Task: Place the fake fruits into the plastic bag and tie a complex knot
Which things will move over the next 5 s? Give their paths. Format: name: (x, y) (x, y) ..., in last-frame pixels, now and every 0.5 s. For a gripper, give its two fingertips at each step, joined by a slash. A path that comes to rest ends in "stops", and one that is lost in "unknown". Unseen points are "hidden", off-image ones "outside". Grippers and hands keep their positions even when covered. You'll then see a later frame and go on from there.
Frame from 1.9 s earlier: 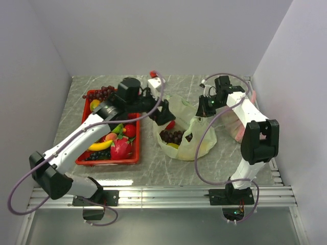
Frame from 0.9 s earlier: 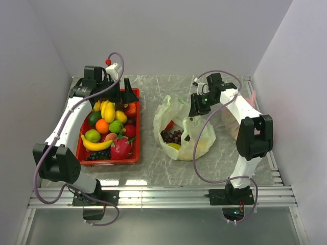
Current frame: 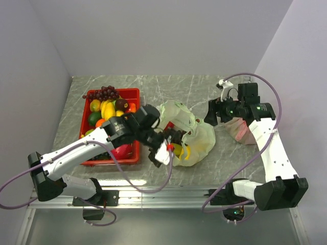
light green plastic bag: (184, 134) (184, 134) (182, 131) (179, 128) (176, 126) (172, 124) (174, 122) (175, 122) (174, 121) (176, 114) (176, 122)
dark purple grape bunch: (175, 137) (175, 137) (172, 135) (169, 133) (171, 131) (176, 130) (176, 130) (176, 131) (176, 131) hidden hidden
yellow fruit: (181, 151) (182, 152) (186, 147) (190, 143) (192, 141) (194, 140) (194, 140) (194, 140) (194, 139) (197, 134) (192, 145)
robot's left gripper: (182, 142)/(171, 161) (189, 146)/(180, 156) (188, 146)/(188, 146) (193, 130)/(193, 130) (195, 120)/(195, 120) (165, 79)/(170, 95) (128, 93)/(139, 97) (138, 93)/(146, 97) (139, 100)/(146, 103) (142, 91)/(142, 91) (135, 92)/(135, 92)
robot's right gripper: (205, 120)/(216, 115) (208, 129)/(221, 120) (203, 136)/(214, 122) (187, 139)/(193, 119) (179, 131)/(184, 118) (185, 125)/(185, 125) (185, 127)/(185, 127) (186, 124)/(186, 124) (185, 123)/(185, 123) (188, 121)/(188, 121) (204, 109)/(204, 109)

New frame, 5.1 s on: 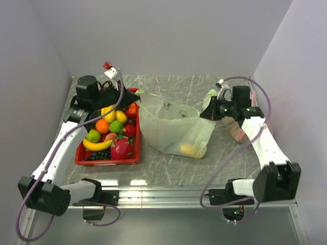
light green plastic bag: (176, 126) (178, 130) (178, 133) (179, 134) (180, 134) (180, 134) (179, 134) (177, 135) (176, 136) stops
robot's left gripper: (139, 97)/(139, 97) (140, 109)/(140, 109) (138, 127)/(138, 127) (149, 116)/(149, 116) (153, 115)/(153, 115) (154, 116)/(154, 116) (155, 111)/(155, 111) (147, 103)/(147, 103) (133, 99)/(142, 104) (141, 123)/(149, 130) (157, 125)/(160, 127)
robot's right gripper: (201, 115)/(201, 115) (204, 117)/(204, 117) (201, 126)/(201, 126) (210, 105)/(223, 98) (170, 116)/(177, 99) (155, 127)/(158, 110) (152, 126)/(156, 113) (154, 133)/(157, 129) (157, 136)/(157, 136) (156, 139)/(156, 139) (158, 139)/(158, 139)

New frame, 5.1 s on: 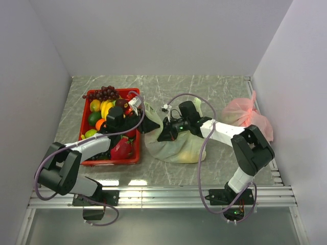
light green plastic bag: (175, 137) (175, 137) (175, 138) (175, 138) (176, 139) (177, 142) stops
robot's left gripper: (158, 124)/(160, 126) (159, 126)/(159, 126) (158, 127)/(158, 127) (160, 124)/(160, 124) (166, 131)/(166, 131) (173, 135)/(173, 135) (173, 139)/(173, 139) (174, 137)/(174, 137) (175, 136)/(175, 136) (175, 135)/(175, 135) (176, 131)/(176, 131)
robot's right gripper: (158, 140)/(158, 140) (158, 135)/(162, 129) (191, 119)/(200, 109) (200, 129)/(207, 125) (186, 127)/(186, 127) (180, 130)/(180, 130) (188, 129)/(194, 122) (186, 129)/(189, 123) (183, 133)/(183, 128) (180, 133)/(182, 129) (182, 132)/(182, 132)

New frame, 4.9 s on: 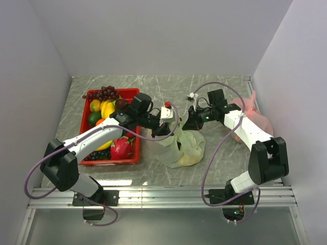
robot's left gripper: (174, 134)/(174, 134) (176, 130)/(176, 130) (175, 132)/(175, 132) (175, 131)/(175, 131) (178, 131)/(178, 131) (170, 127)/(171, 133) (157, 106)/(162, 114) (164, 116)/(164, 116) (167, 134)/(167, 134) (181, 145)/(181, 145) (172, 134)/(172, 134)
robot's right gripper: (182, 128)/(182, 128) (183, 136)/(184, 132) (182, 139)/(184, 130) (181, 135)/(181, 133) (178, 137)/(179, 131) (178, 134)/(178, 134) (179, 134)/(179, 134) (178, 134)/(178, 134) (175, 128)/(175, 128) (178, 128)/(178, 128) (178, 135)/(178, 135)

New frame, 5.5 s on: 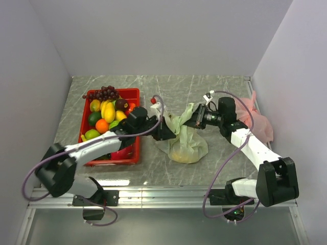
light green plastic bag: (182, 138) (182, 140) (183, 141) (183, 140) (182, 142) (179, 142) (177, 143) (177, 146) stops
yellow fruit: (181, 156) (180, 156) (179, 155) (179, 155) (174, 157) (182, 152) (189, 150) (188, 152) (188, 153) stops
robot's left gripper: (176, 136)/(176, 136) (182, 131)/(182, 131) (184, 129)/(184, 129) (184, 128)/(184, 128) (186, 127)/(186, 127) (185, 129)/(185, 129) (184, 132)/(184, 132) (190, 130)/(190, 130) (191, 130)/(191, 130) (194, 134)/(194, 134) (194, 134)/(194, 134)
robot's right gripper: (181, 122)/(181, 122) (180, 127)/(180, 127) (183, 127)/(188, 127) (196, 118)/(198, 118) (185, 139)/(189, 141) (185, 138)/(189, 138) (186, 129)/(191, 129) (177, 132)/(183, 132) (175, 130)/(180, 131) (188, 133)/(195, 129) (190, 129)/(194, 128)

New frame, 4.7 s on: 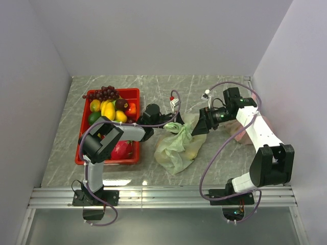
robot's right gripper: (192, 133)/(198, 130) (185, 130)/(189, 129) (182, 129)/(188, 128) (198, 132)/(202, 130) (192, 134)/(195, 133) (194, 133)/(195, 133) (192, 132)/(193, 132) (192, 132)/(194, 131) (194, 132)/(197, 131) (194, 132)/(195, 132) (195, 133)/(195, 133)

